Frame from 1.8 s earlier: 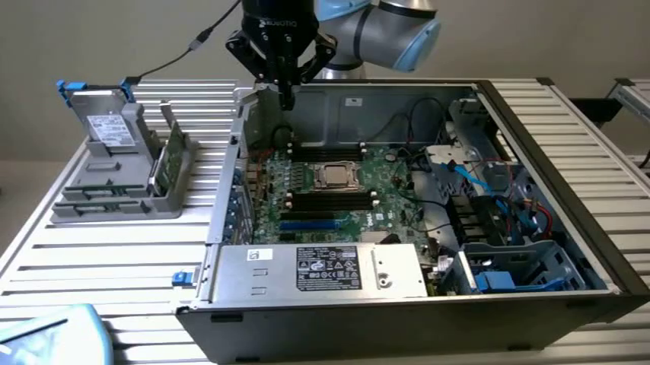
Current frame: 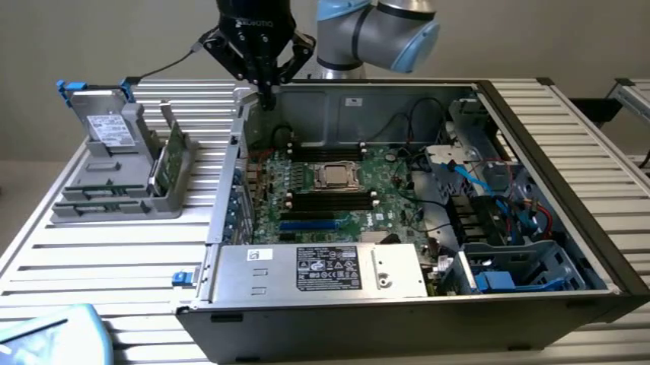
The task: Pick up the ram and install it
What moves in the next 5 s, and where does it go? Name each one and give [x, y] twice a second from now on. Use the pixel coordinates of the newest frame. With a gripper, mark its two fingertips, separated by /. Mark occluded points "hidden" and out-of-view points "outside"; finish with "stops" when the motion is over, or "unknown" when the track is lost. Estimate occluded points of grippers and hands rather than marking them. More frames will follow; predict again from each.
gripper: [269, 106]/[268, 106] [257, 106]/[256, 106] [241, 106]/[240, 106] [223, 106]/[223, 106] [206, 106]/[206, 106] [189, 107]/[189, 107] [172, 107]/[172, 107] [156, 107]/[156, 107] [139, 107]/[138, 107] [121, 108]/[121, 108] [104, 108]/[103, 108]

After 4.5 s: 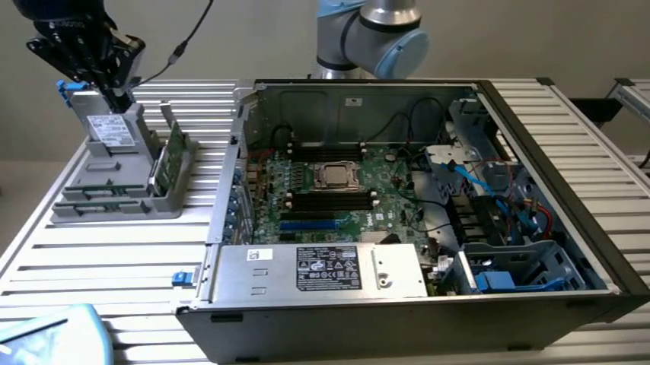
gripper: [121, 108]/[121, 108] [104, 108]/[103, 108] [91, 109]/[91, 109] [81, 110]/[81, 110] [75, 112]/[74, 111] [68, 114]/[68, 114] [66, 117]/[65, 117] [63, 120]/[63, 120] [61, 122]/[60, 122] stops

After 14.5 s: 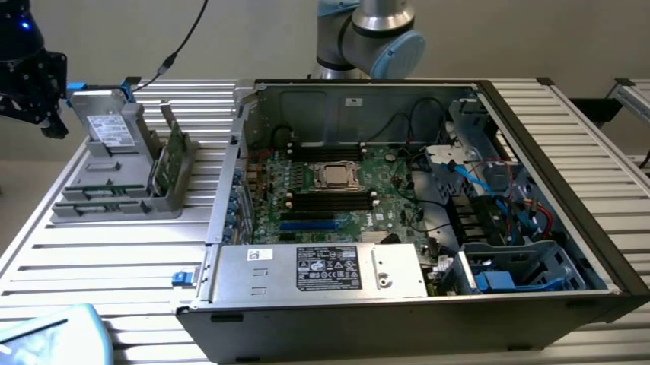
gripper: [57, 133]/[57, 134] [57, 134]/[56, 134] [56, 134]/[56, 135] [56, 135]/[56, 135] [56, 135]/[56, 135] [56, 135]/[56, 135] [57, 132]/[54, 138] [59, 128]/[52, 141] [61, 130]/[53, 143] [64, 135]/[57, 148] [67, 140]/[61, 153]

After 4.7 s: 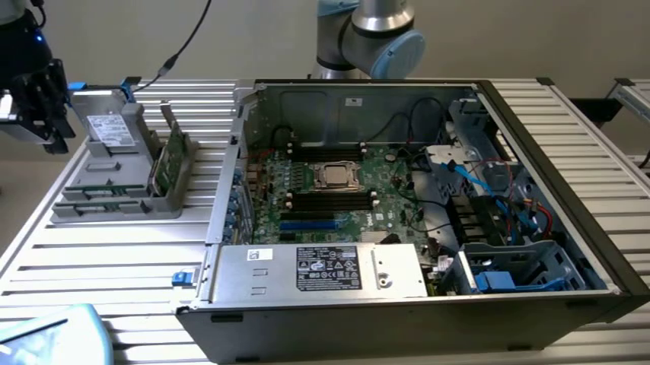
gripper: [65, 137]/[59, 150] [69, 141]/[62, 155] [72, 146]/[66, 159] [75, 150]/[69, 164] [78, 154]/[72, 168] [79, 158]/[73, 171] [81, 161]/[76, 174] [83, 164]/[77, 177] [84, 167]/[79, 180] [87, 170]/[81, 184] [88, 173]/[84, 187]

